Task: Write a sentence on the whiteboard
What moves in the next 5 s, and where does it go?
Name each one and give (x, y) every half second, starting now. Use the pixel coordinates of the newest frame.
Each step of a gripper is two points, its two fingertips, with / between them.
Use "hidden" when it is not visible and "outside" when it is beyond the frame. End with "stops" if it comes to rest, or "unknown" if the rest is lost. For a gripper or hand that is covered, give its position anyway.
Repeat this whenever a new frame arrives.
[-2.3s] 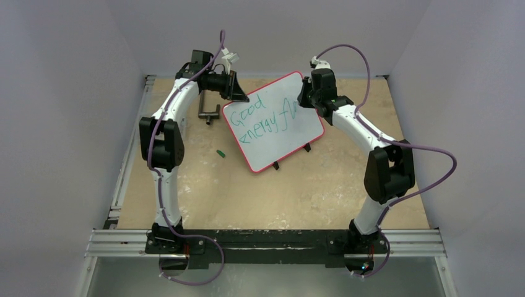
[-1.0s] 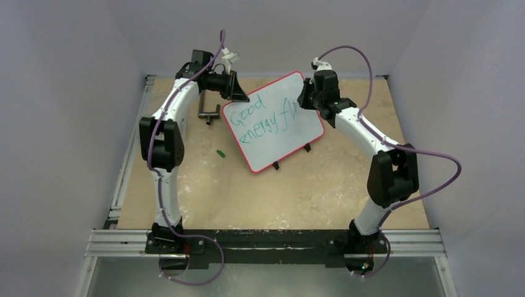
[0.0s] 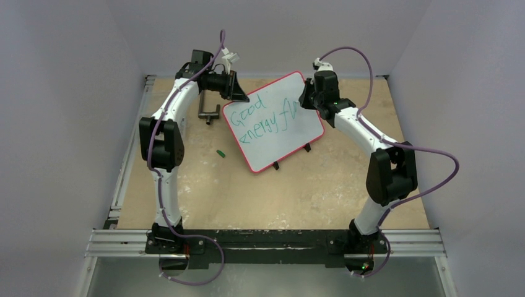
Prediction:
robot's right gripper: (301, 99)/(303, 99) (304, 107)/(306, 107) (303, 99)/(305, 99) (302, 98)/(304, 98) (306, 106)/(308, 106) (304, 94)/(306, 94) (305, 94)/(307, 94) (314, 92)/(316, 92) stops

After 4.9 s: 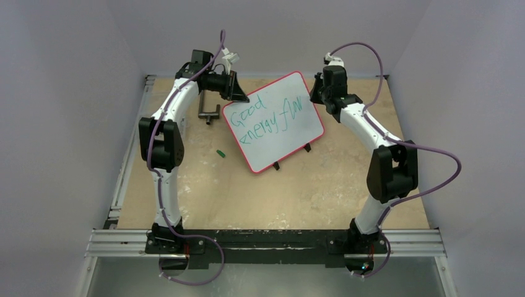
robot's right gripper: (312, 93)/(314, 94) (311, 91)/(313, 92) (309, 91)/(311, 91) (307, 96)/(309, 96) (309, 100)/(311, 100) (312, 103)/(314, 103) (311, 109)/(313, 109) (308, 107)/(310, 108) stops

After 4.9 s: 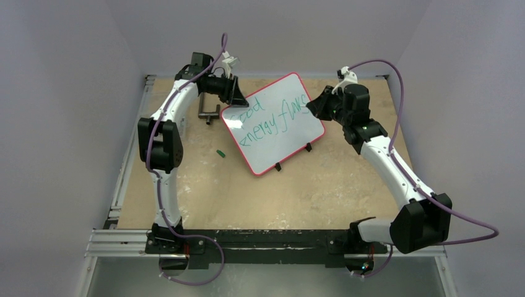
robot's left gripper: (245, 101)/(248, 104) (241, 99)/(247, 103) (216, 94)/(231, 97) (179, 111)/(201, 99) (181, 146)/(202, 131) (197, 159)/(214, 146) (211, 156)/(221, 148) (215, 159)/(222, 154) (218, 157)/(220, 156) (211, 163)/(219, 159) (211, 162)/(218, 159)

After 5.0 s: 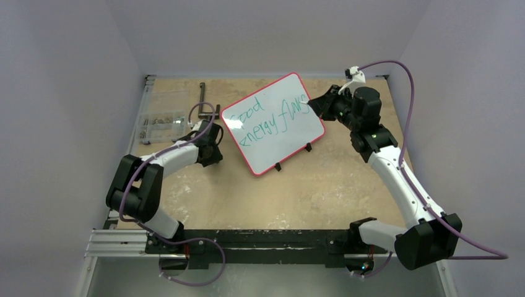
white marker: (311, 103) (311, 103) (301, 108) (284, 117) (267, 127) (258, 138) (255, 146) (254, 149) (254, 149) (253, 150) (251, 153)
green marker cap: hidden hidden hidden hidden (218, 151) (229, 154) (233, 159) (235, 161) stops
robot's left gripper: (211, 162)/(217, 159) (217, 159)/(220, 158) (216, 157)/(219, 156) (219, 157)/(222, 157) (214, 154)/(217, 155) (226, 156)/(228, 158) (230, 161)/(231, 163) (231, 163)/(233, 165) stops
robot's right gripper: (311, 101)/(312, 102) (311, 101)/(312, 101) (304, 103)/(305, 103) (284, 112)/(285, 112) (267, 125)/(268, 125) (258, 135)/(259, 134) (254, 145)/(255, 143) (253, 148)/(253, 147) (253, 147)/(254, 146) (253, 148)/(253, 147) (251, 153)/(251, 151)

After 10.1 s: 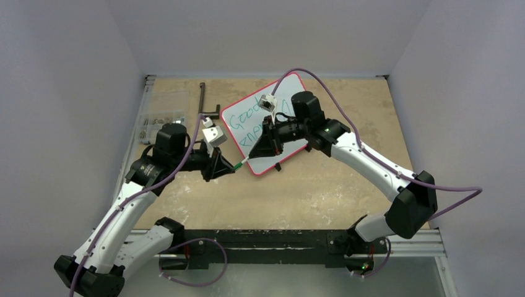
white marker: (249, 157) (248, 158) (245, 159) (237, 159) (230, 155) (227, 155) (225, 157) (224, 157) (226, 156) (247, 145) (268, 158)
green marker cap: (238, 167) (237, 167) (237, 167) (232, 170) (227, 166) (225, 166) (223, 169) (222, 170) (225, 169) (238, 160) (254, 172)
robot's left gripper: (233, 167)/(234, 169) (232, 168)/(234, 170) (233, 168)/(234, 170) (229, 171)/(231, 173) (225, 166)/(226, 168) (224, 165)/(226, 167) (224, 164)/(226, 165) (224, 161)/(226, 163) (228, 159)/(230, 161) (240, 153)/(242, 155) (258, 170)/(259, 172)
robot's right gripper: (250, 155)/(250, 154) (248, 157)/(248, 156) (243, 160)/(243, 158) (233, 160)/(234, 159) (226, 155)/(227, 155) (222, 156)/(223, 155) (220, 158)/(221, 157) (218, 158)/(220, 157) (215, 154)/(231, 146) (247, 127)/(265, 121) (285, 105)/(311, 102)

